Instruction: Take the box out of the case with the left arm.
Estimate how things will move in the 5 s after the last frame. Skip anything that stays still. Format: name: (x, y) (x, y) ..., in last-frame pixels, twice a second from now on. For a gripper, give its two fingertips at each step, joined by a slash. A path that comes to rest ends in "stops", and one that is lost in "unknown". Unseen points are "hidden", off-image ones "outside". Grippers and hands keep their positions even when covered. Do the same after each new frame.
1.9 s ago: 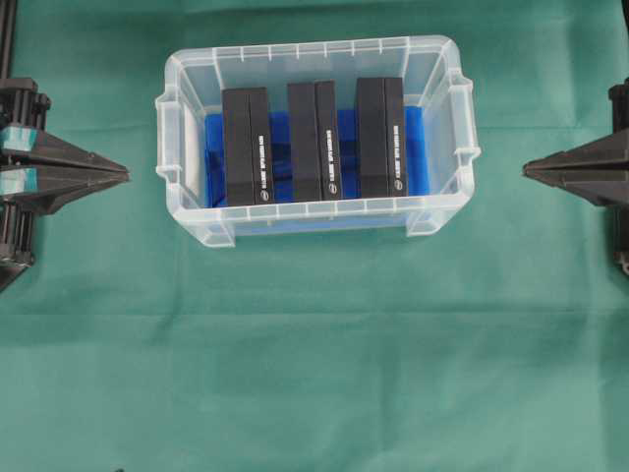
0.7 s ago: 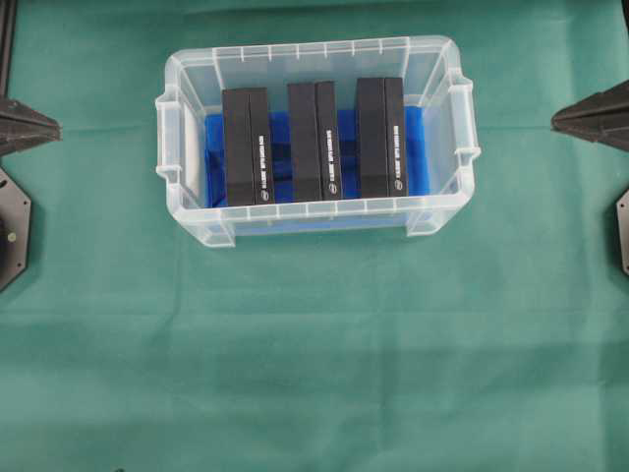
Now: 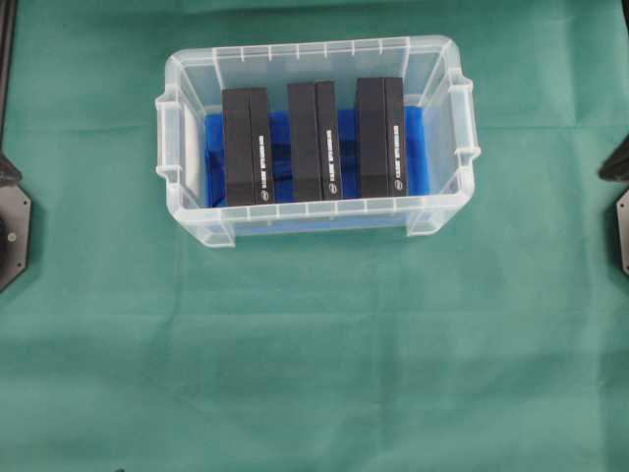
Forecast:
robot's left gripper: (12, 166)/(12, 167) (4, 171)/(4, 172) outside outside outside outside/(9, 106) outside/(31, 108) outside/(31, 107) outside/(59, 109) (114, 87)/(195, 92) (223, 87)/(306, 92)
robot's right gripper: (624, 176)/(624, 173) outside outside outside outside outside stops

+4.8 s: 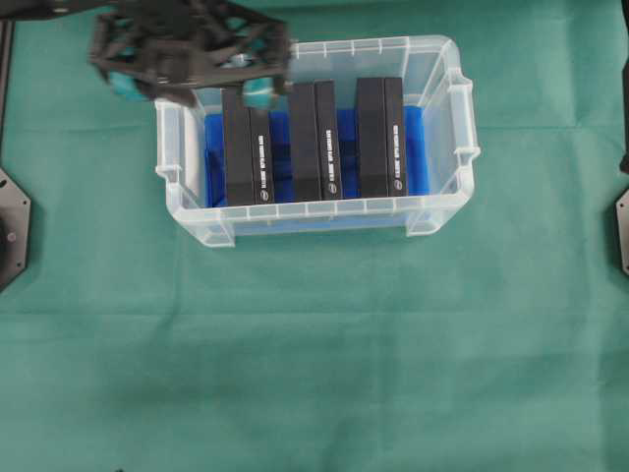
robot's left gripper: (189, 86)/(271, 91) (267, 88)/(349, 93) (282, 94)/(362, 99) (282, 91)/(362, 96) (283, 89)/(363, 95) (284, 89)/(364, 94) (285, 99)/(362, 106) (282, 111)/(356, 118) (282, 120)/(352, 125) (283, 126)/(350, 129) (283, 130)/(345, 133)

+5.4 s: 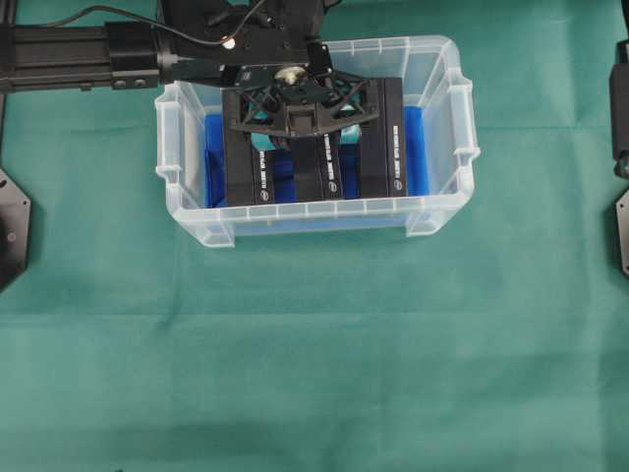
black camera box: (314, 141) (315, 140) (315, 136) (311, 118) (306, 101) (302, 91) (301, 92) (301, 94) (304, 124) (311, 240) (311, 316)
robot's left gripper: (298, 133)/(339, 130) (299, 133)/(339, 130) (297, 123)/(339, 121) (298, 82)/(348, 79) (276, 52)/(332, 48) (275, 53)/(331, 49) (274, 53)/(330, 49) (275, 53)/(331, 49) (280, 77)/(336, 74) (284, 212)/(343, 209) (283, 305)/(343, 301)

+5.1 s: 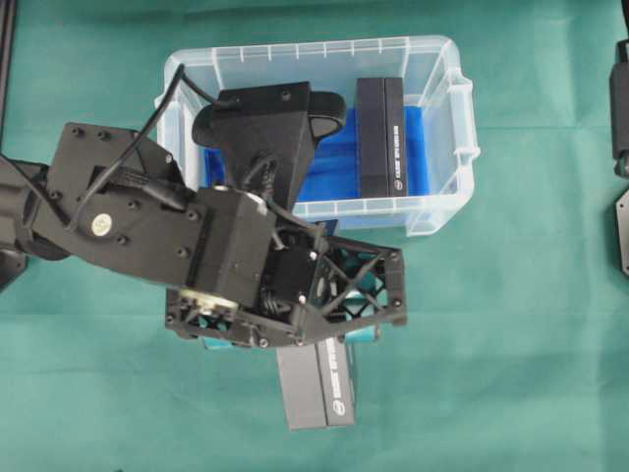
black camera box: (311, 331) (314, 331) (318, 333) (319, 333) (320, 332) (326, 325) (335, 314) stops
robot's left gripper: (284, 303)/(344, 299) (291, 309)/(345, 307) (296, 317)/(343, 314) (297, 318)/(340, 316) (303, 316)/(346, 314) (310, 319)/(353, 317) (302, 323)/(372, 320) (310, 323)/(385, 320) (287, 298)/(377, 300) (255, 285)/(345, 291) (131, 276)/(217, 286)

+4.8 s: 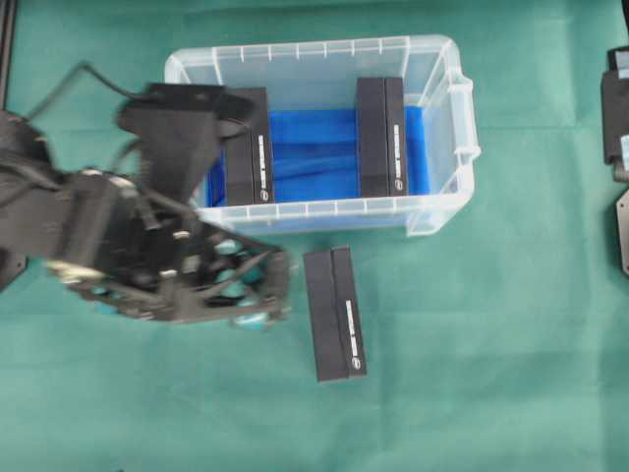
robot's left gripper: (176, 280)/(264, 289) (60, 261)/(141, 271) (19, 241)/(96, 248) (16, 137)/(94, 140) (6, 108)/(85, 110) (16, 109)/(95, 111) (120, 105)/(198, 111) (206, 91)/(285, 97) (207, 93)/(285, 99) (206, 95)/(284, 101) (204, 98)/(282, 105)
robot's right gripper: outside outside (627, 175)/(627, 172) (627, 175)/(627, 172) (627, 175)/(627, 172) (623, 175)/(624, 172) (613, 175)/(613, 172) (617, 175)/(617, 171) stops

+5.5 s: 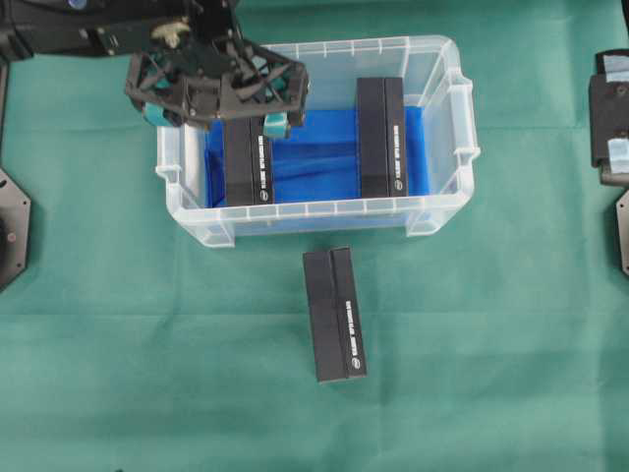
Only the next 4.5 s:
black camera box: (249, 148) (249, 148) (250, 148) (247, 148) (246, 147) (238, 145) (231, 124) (220, 100) (216, 97) (215, 97)
robot's left gripper: (207, 112)/(280, 120) (213, 119)/(280, 124) (224, 132)/(288, 138) (229, 136)/(274, 140) (229, 138)/(270, 140) (212, 141)/(254, 144) (207, 91)/(255, 93) (181, 45)/(237, 45) stops

